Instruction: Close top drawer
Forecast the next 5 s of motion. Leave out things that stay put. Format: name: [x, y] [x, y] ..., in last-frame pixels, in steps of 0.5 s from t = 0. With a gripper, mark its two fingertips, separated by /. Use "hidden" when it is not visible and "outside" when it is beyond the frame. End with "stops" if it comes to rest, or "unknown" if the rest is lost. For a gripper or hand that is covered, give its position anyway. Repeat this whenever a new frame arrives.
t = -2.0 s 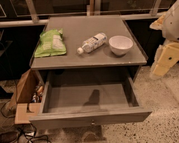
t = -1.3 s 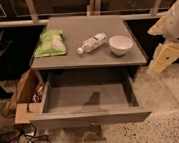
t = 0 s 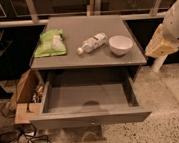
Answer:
robot gripper with yellow fingers: [146, 55]/[146, 51] [151, 61]/[151, 57] [163, 78]/[162, 75] [166, 98]/[165, 95] [163, 106]/[162, 103] [157, 120]/[157, 117] [155, 125]/[155, 122] [150, 131]/[150, 128] [143, 131]/[143, 128] [136, 127]/[137, 125] [127, 121]/[128, 118]

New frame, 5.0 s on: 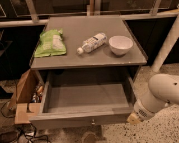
gray wooden top drawer: [90, 98] [90, 97] [90, 96] [90, 96] [90, 96] [90, 96] [90, 96] [90, 95] [90, 94] stops
robot gripper with yellow fingers: [127, 121]/[128, 118] [127, 118]/[128, 115] [125, 109]/[126, 107] [132, 114]/[133, 112] [139, 119]/[140, 116] [141, 120]/[141, 118] [132, 115]/[133, 113] [129, 115]/[130, 113] [128, 113]/[129, 111] [126, 107]/[127, 105] [123, 99]/[124, 97]

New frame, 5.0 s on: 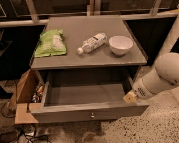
gray wooden top drawer: [90, 93] [90, 93] [90, 93] [90, 93] [90, 93] [90, 92] [90, 91] [90, 90] stops
robot gripper with yellow fingers: [123, 99]/[124, 97] [133, 107]/[134, 105] [141, 114]/[142, 112] [139, 113]/[139, 111] [134, 111]/[135, 109] [132, 110]/[133, 108] [130, 110]/[131, 108] [129, 109]/[129, 107] [127, 106]/[127, 104] [127, 104]/[127, 102] [135, 108]/[135, 106]

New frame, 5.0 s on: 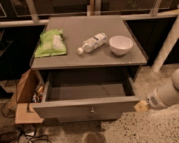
gray wooden top drawer: [90, 89] [90, 89] [90, 88] [90, 86] [89, 85] [89, 85] [89, 84] stops
robot gripper with yellow fingers: [135, 108]/[135, 106] [131, 107]/[131, 105] [127, 104]/[128, 102] [124, 101]/[124, 100] [121, 100]/[121, 98] [122, 100]/[122, 98] [120, 99]/[121, 96] [119, 93]/[119, 91] [121, 94]/[121, 92] [122, 97]/[123, 95] [121, 100]/[121, 98]

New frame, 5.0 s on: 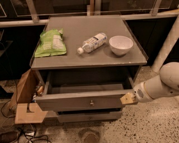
gray wooden top drawer: [89, 84] [89, 83] [89, 82] [89, 80] [89, 80] [89, 78] [89, 77] stops
robot gripper with yellow fingers: [121, 100]/[121, 98] [118, 99]/[118, 97] [116, 98]/[116, 96] [114, 97]/[114, 95] [114, 96]/[114, 94] [111, 94]/[111, 92] [109, 92]/[109, 90] [107, 91]/[107, 88] [103, 86]/[103, 84] [101, 83]/[100, 81] [108, 90]/[108, 88]

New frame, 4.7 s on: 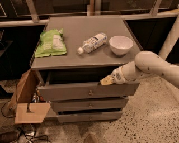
robot gripper with yellow fingers: [101, 83]/[101, 81] [112, 94]/[112, 92] [113, 94]/[112, 92] [108, 88]/[108, 86] [109, 92]/[109, 89] [114, 100]/[114, 97] [114, 100]/[114, 97] [110, 95]/[110, 93] [105, 92]/[105, 90] [103, 90]/[103, 88] [103, 90]/[103, 88]

